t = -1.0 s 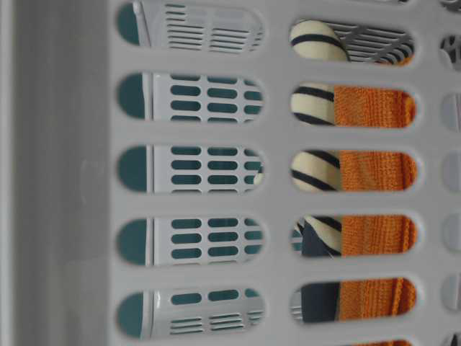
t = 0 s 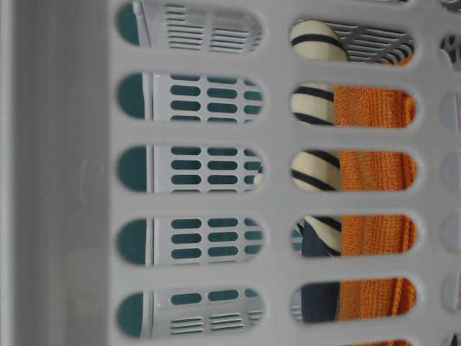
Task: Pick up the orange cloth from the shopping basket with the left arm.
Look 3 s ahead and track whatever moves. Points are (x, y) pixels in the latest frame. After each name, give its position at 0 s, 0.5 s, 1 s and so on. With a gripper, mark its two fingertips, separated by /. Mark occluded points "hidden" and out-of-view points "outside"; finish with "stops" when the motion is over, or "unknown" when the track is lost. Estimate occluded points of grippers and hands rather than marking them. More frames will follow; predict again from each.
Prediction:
orange knitted cloth: (380, 203) (380, 203) (380, 203) (376, 202) (367, 197) (353, 193) (155, 177)
robot gripper with black fingers: outside (203, 224)/(203, 234) (340, 200)/(340, 208) (403, 197)/(403, 206) (359, 191)/(359, 202) (311, 185)/(311, 197) (78, 186)/(78, 197)

